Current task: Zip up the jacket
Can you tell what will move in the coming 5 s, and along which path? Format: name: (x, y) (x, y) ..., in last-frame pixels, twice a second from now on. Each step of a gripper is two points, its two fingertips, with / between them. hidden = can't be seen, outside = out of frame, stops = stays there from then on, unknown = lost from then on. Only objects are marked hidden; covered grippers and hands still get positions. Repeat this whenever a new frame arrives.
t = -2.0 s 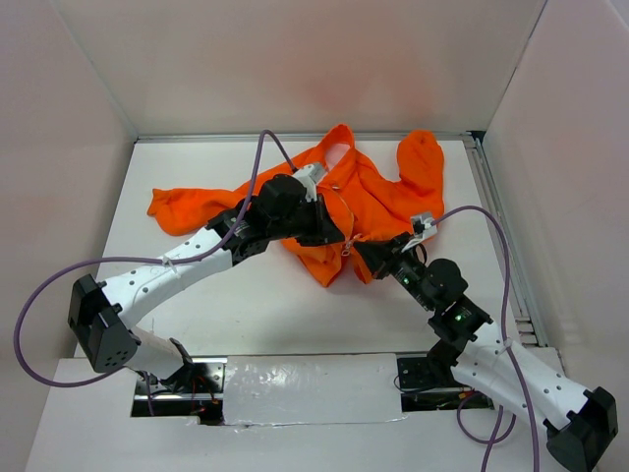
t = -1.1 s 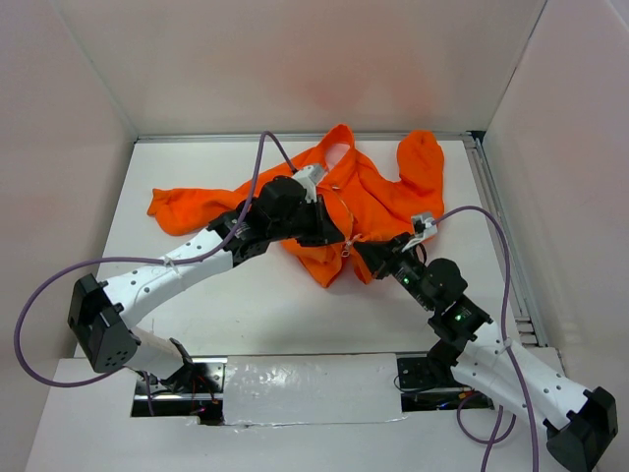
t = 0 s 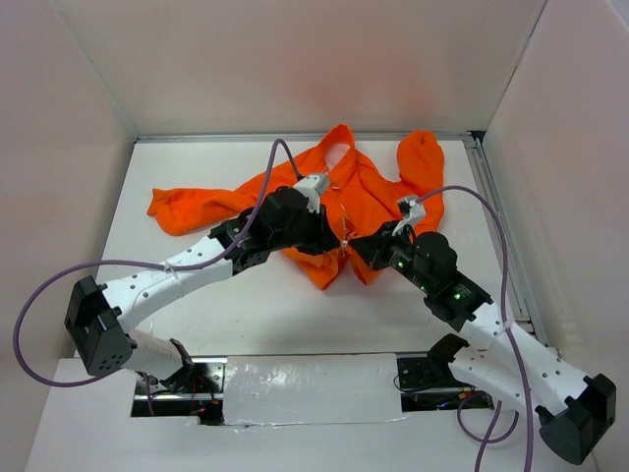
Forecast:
robot's left gripper: (339, 242)/(339, 242) (341, 260)/(341, 260) (338, 264)/(338, 264) (328, 246)/(328, 246) (333, 244)/(333, 244) (334, 246)/(334, 246) (334, 245)/(334, 245) (334, 245)/(334, 245) (332, 250)/(332, 250) stops
robot's right gripper: (351, 240)/(351, 240) (352, 243)/(352, 243) (352, 248)/(352, 248) (344, 254)/(365, 248) (330, 274)/(347, 266) (322, 260)/(338, 257) (328, 253)/(332, 253) (335, 257)/(335, 257) (332, 262)/(335, 263) (328, 263)/(332, 263) (326, 263)/(329, 265)

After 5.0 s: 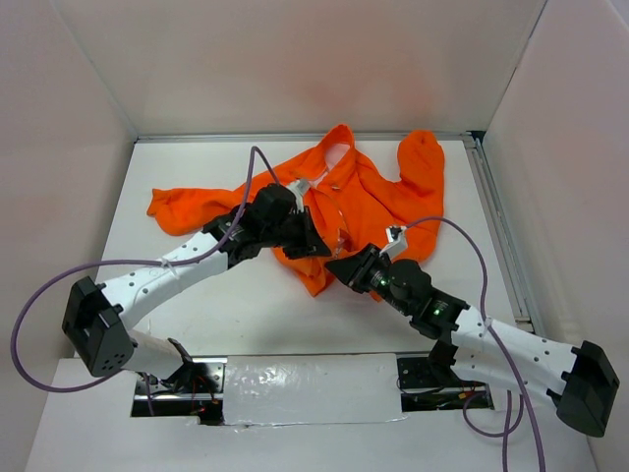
orange jacket: (329, 205) (329, 205) (329, 205) (330, 206) (330, 208) (326, 226) (320, 254) stops
robot's left gripper: (330, 252)/(330, 252) (328, 253)/(328, 253) (325, 262)/(325, 262) (329, 272)/(329, 272) (328, 277)/(328, 277) (319, 307)/(319, 307) (283, 360)/(283, 360) (291, 337)/(291, 337) (291, 330)/(291, 330) stops
robot's right gripper: (326, 263)/(329, 265) (326, 264)/(326, 264) (330, 263)/(330, 263) (337, 262)/(337, 262) (344, 253)/(344, 253) (353, 240)/(353, 240) (356, 218)/(356, 218) (316, 294)/(327, 289) (310, 316)/(324, 305) (314, 305)/(324, 299) (315, 304)/(326, 298)

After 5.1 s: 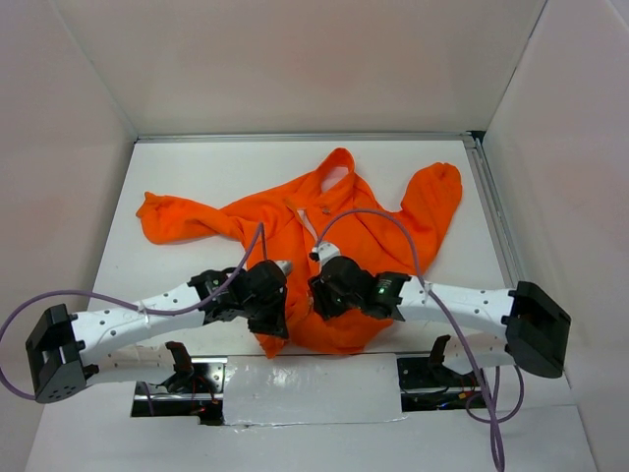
orange jacket: (321, 253) (320, 255) (321, 254) (327, 239) (338, 217) (336, 223) stops
robot's left gripper: (286, 335)/(286, 335) (266, 347)/(295, 348) (280, 339)/(306, 341) (313, 280)/(313, 280) (359, 207)/(359, 207) (313, 282)/(313, 282) (325, 277)/(325, 277) (329, 279)/(329, 279) (325, 276)/(325, 276) stops
robot's right gripper: (315, 309)/(326, 302) (309, 321)/(322, 313) (314, 305)/(329, 296) (332, 279)/(352, 276) (385, 237)/(405, 252) (349, 267)/(372, 268) (325, 281)/(340, 278) (328, 274)/(346, 273) (321, 283)/(345, 277) (305, 280)/(326, 277) (313, 266)/(332, 266)

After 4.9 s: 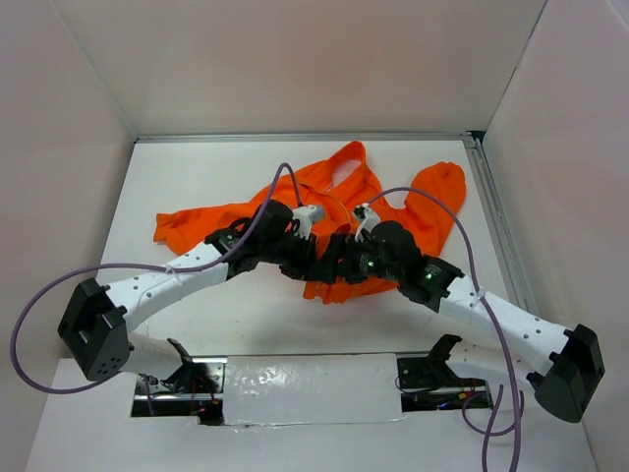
orange jacket: (334, 223) (333, 223) (333, 223) (333, 224) (332, 224) (331, 224) (325, 234) (327, 251) stops
robot's left gripper: (323, 277)/(323, 277) (321, 280)/(321, 280) (320, 282)/(320, 282) (319, 281)/(319, 281) (312, 287)/(312, 287) (311, 285)/(311, 285) (308, 311)/(308, 311) (290, 342)/(290, 342) (267, 339)/(299, 340) (271, 209)/(300, 207) (279, 185)/(304, 192)
robot's right gripper: (308, 271)/(330, 270) (316, 269)/(324, 269) (323, 271)/(323, 271) (326, 271)/(326, 271) (323, 280)/(325, 279) (328, 271)/(328, 271) (356, 233)/(356, 233) (382, 185)/(382, 185) (371, 181)/(390, 186) (388, 195)/(412, 199) (370, 207)/(389, 209)

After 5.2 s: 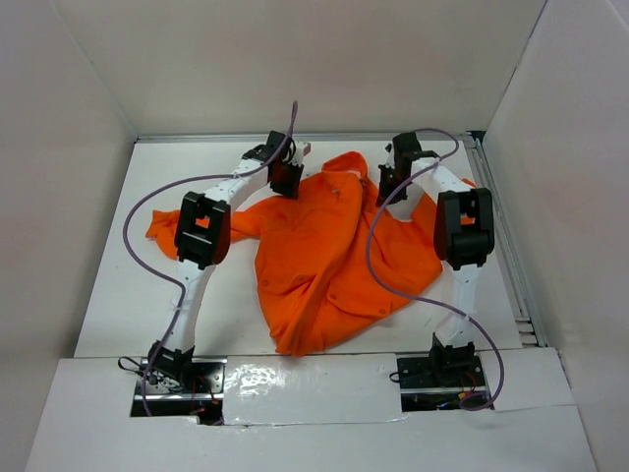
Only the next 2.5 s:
orange jacket: (329, 251) (337, 225) (355, 185) (351, 216) (324, 251) (327, 247)
robot's left gripper: (293, 196)/(296, 197) (288, 158)/(288, 158) (224, 111)/(224, 111) (251, 82)/(251, 82) (248, 172)/(274, 170) (219, 145)/(251, 143)
robot's right gripper: (379, 205)/(379, 205) (412, 166)/(412, 166) (513, 122)/(513, 122) (476, 101)/(476, 101) (394, 177)/(421, 185) (429, 141)/(460, 152)

